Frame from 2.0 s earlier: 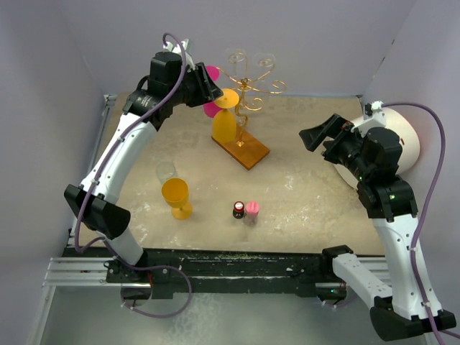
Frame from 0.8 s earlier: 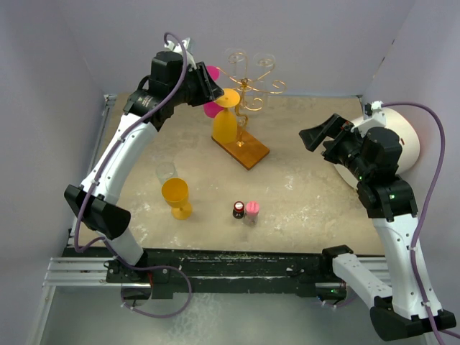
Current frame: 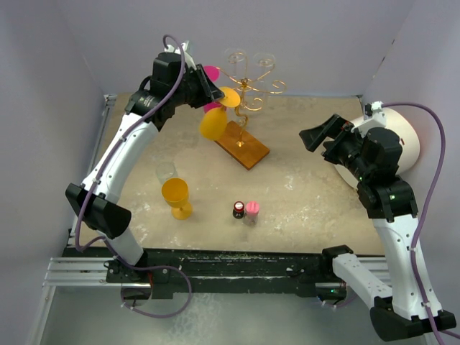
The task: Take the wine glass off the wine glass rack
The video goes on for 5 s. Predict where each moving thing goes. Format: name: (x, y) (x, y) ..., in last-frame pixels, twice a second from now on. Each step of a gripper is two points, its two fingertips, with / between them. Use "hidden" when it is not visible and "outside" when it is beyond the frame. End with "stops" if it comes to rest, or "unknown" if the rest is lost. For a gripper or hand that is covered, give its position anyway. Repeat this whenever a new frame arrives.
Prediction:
yellow wine glass: (219, 115) (213, 112) (208, 109) (213, 104) (218, 102) (222, 101) (225, 102) (227, 109) (227, 123) (230, 133) (238, 141)
robot's left gripper: (220, 96)/(224, 94) (221, 93)/(221, 93) (210, 90)/(210, 90) (213, 85)/(213, 85) (218, 83)/(218, 83) (221, 82)/(221, 82) (222, 84)/(222, 84) (225, 92)/(225, 92) (221, 107)/(221, 107) (208, 130)/(208, 130) (204, 136)/(204, 136)
robot's right gripper: (303, 132)/(325, 141) (304, 131)/(326, 141) (306, 131)/(328, 141) (307, 132)/(329, 142) (308, 132)/(329, 142) (308, 132)/(330, 142) (309, 133)/(331, 143) (308, 133)/(330, 143) (302, 135)/(323, 143) (272, 155)/(281, 151) (271, 149)/(267, 140)

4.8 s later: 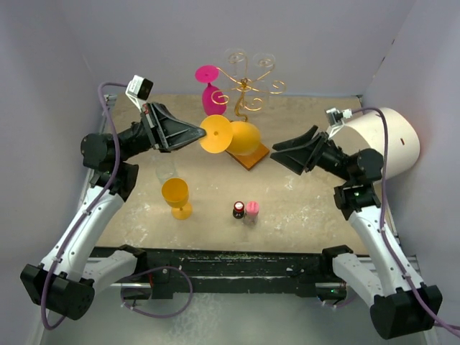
yellow wine glass: (233, 137) (244, 145) (253, 146) (263, 142) (284, 156) (312, 180) (322, 189) (317, 189) stops
robot's left gripper: (204, 130)/(204, 130) (210, 137)/(210, 137) (208, 135)/(208, 135) (216, 146)/(202, 142) (196, 137)/(206, 137) (185, 143)/(201, 145) (181, 149)/(198, 154) (173, 150)/(193, 157) (172, 150)/(193, 157) (175, 149)/(195, 148) (186, 132)/(206, 124)
robot's right gripper: (272, 153)/(273, 146) (268, 152)/(261, 144) (277, 155)/(274, 153) (281, 153)/(281, 153) (292, 162)/(292, 162) (314, 187)/(314, 187) (313, 180)/(313, 180) (308, 180)/(308, 180) (302, 173)/(319, 178) (302, 170)/(329, 175) (296, 182)/(321, 183)

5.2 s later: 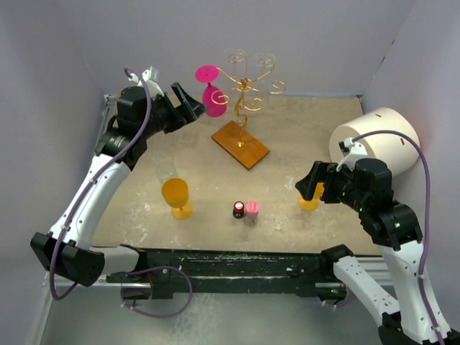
pink wine glass: (212, 93) (212, 93) (212, 93) (212, 93) (211, 92) (206, 88) (202, 85) (206, 85) (210, 86) (212, 88) (206, 89)
robot's left gripper: (187, 117)/(206, 107) (186, 86)/(204, 73) (194, 83)/(206, 74) (197, 78)/(204, 72) (200, 75)/(203, 73) (202, 68)/(202, 68) (202, 65)/(202, 65) (204, 64)/(204, 64) (208, 65)/(208, 65) (211, 67)/(211, 67) (205, 69)/(205, 69)
robot's right gripper: (297, 183)/(323, 183) (303, 187)/(328, 186) (306, 189)/(331, 187) stops

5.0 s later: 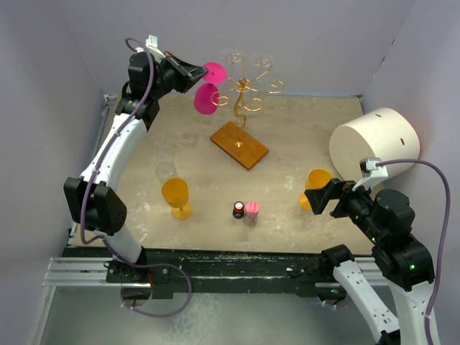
pink wine glass: (209, 89) (177, 91) (182, 102) (206, 131) (223, 143) (234, 147) (245, 151) (261, 148) (282, 142) (287, 165) (295, 164)
robot's left gripper: (206, 69)/(206, 69) (174, 73)/(174, 73) (173, 89)/(173, 89) (192, 122)/(192, 122) (209, 135)/(209, 135) (204, 130)/(204, 130) (206, 129)/(205, 128) (214, 135)/(197, 135) (214, 135)/(203, 134) (214, 138)/(210, 136) (210, 137)/(210, 138)
robot's right gripper: (307, 189)/(332, 187) (305, 188)/(330, 187) (295, 181)/(319, 179) (264, 164)/(276, 162) (258, 159)/(258, 152) (268, 159)/(263, 154) (271, 161)/(271, 161) (279, 166)/(279, 166) (296, 151)/(296, 151) (291, 169)/(291, 169) (293, 162)/(293, 162)

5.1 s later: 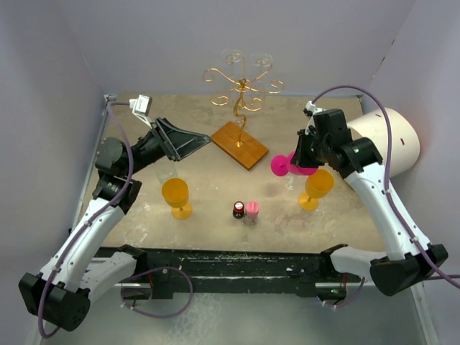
robot's left gripper: (207, 136)/(209, 137) (190, 136)/(201, 143) (179, 138)/(195, 147) (177, 140)/(194, 149) (174, 141)/(191, 150) (170, 156)/(189, 168) (156, 155)/(178, 168) stops
robot's right gripper: (293, 161)/(293, 161) (296, 162)/(296, 162) (292, 164)/(292, 164) (290, 165)/(294, 164) (290, 140)/(308, 140) (290, 103)/(310, 109) (277, 62)/(295, 70) (268, 54)/(279, 60) (267, 56)/(274, 60) (264, 55)/(267, 57) (265, 54)/(265, 54)

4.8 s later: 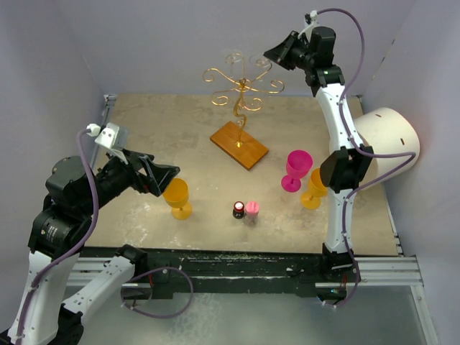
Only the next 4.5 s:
robot's right gripper: (265, 55)/(265, 55) (265, 54)/(265, 54) (264, 54)/(264, 54) (266, 53)/(266, 53) (267, 55)/(267, 55) (272, 54)/(272, 54) (277, 56)/(277, 56) (275, 54)/(275, 54) (264, 52)/(264, 52) (263, 52)/(263, 52)

